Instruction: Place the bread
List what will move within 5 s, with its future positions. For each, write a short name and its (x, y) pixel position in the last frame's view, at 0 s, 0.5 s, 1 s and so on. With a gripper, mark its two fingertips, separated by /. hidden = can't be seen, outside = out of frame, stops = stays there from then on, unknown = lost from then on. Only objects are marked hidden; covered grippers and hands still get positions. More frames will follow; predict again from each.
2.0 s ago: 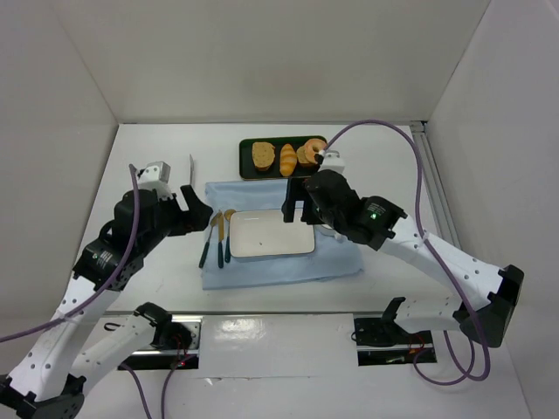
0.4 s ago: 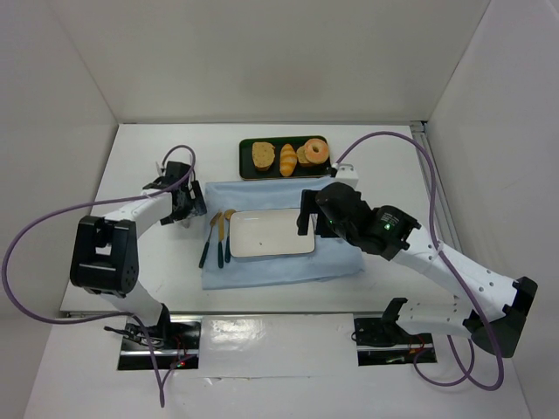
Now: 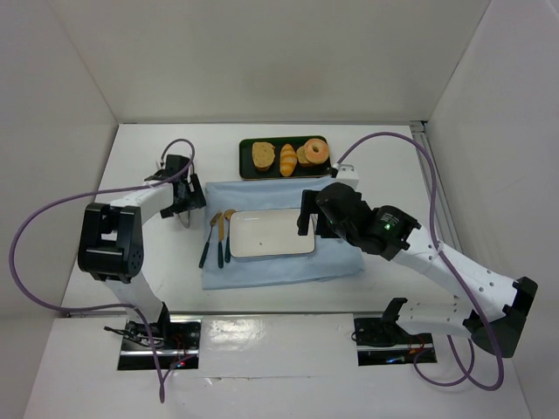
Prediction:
metal tongs: (181, 191) (181, 191) (181, 191) (181, 191) (189, 166) (214, 141) (237, 156) (239, 158) (238, 164) stops
robot's left gripper: (174, 214)/(198, 206) (172, 210)/(195, 202) (173, 203)/(194, 196) (175, 201)/(191, 196) (180, 180)/(197, 174) (206, 148)/(223, 143) (228, 165)/(243, 161) (229, 167)/(243, 163) (226, 173)/(241, 169) (228, 173)/(242, 170) (233, 170)/(246, 166)
robot's right gripper: (299, 221)/(333, 222) (299, 222)/(333, 223) (300, 221)/(334, 223) (301, 221)/(335, 222) (296, 215)/(329, 216) (296, 203)/(327, 205) (314, 192)/(343, 197) (319, 189)/(346, 195) stops

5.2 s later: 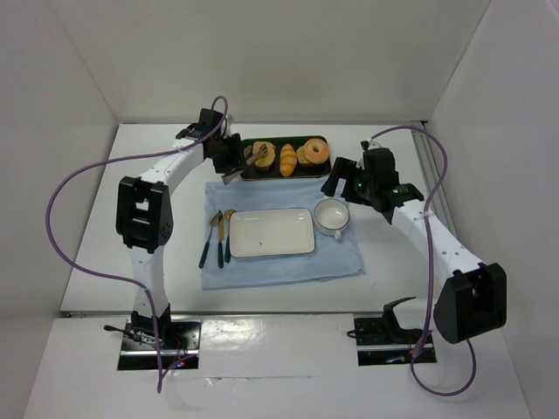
slice of bread: (264, 155) (265, 155) (266, 143) (263, 136) (261, 157) (264, 191) (270, 221) (273, 232) stops
metal tongs: (243, 164) (243, 164) (242, 154) (236, 153) (229, 179) (227, 215) (233, 239) (240, 247) (242, 245) (241, 242) (232, 234)
robot's left gripper: (235, 172)/(248, 169) (240, 171)/(247, 169) (240, 166)/(246, 165) (232, 152)/(239, 151) (225, 182)/(232, 182) (223, 224)/(229, 224) (230, 247)/(236, 246) (237, 253)/(243, 253) (238, 248)/(244, 248) (234, 249)/(244, 249) (229, 247)/(242, 247)
robot's right gripper: (323, 188)/(350, 195) (324, 189)/(350, 196) (323, 188)/(350, 195) (322, 179)/(349, 186) (318, 168)/(347, 174) (320, 172)/(350, 178) stops

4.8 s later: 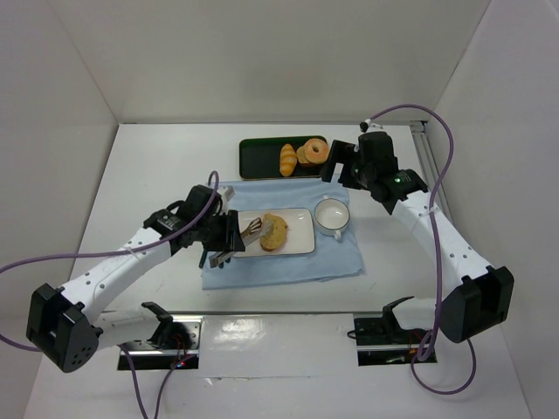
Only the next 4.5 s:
metal tongs: (241, 242) (220, 223) (183, 201) (164, 205) (171, 215) (176, 217) (176, 198) (176, 192) stops
robot's left gripper: (232, 248)/(245, 248) (217, 240)/(231, 240) (175, 209)/(191, 205) (162, 222)/(176, 217) (168, 227)/(181, 223) (170, 227)/(182, 224) (168, 209)/(186, 203) (167, 204)/(190, 196) (158, 187)/(185, 179) (183, 199)/(210, 191)

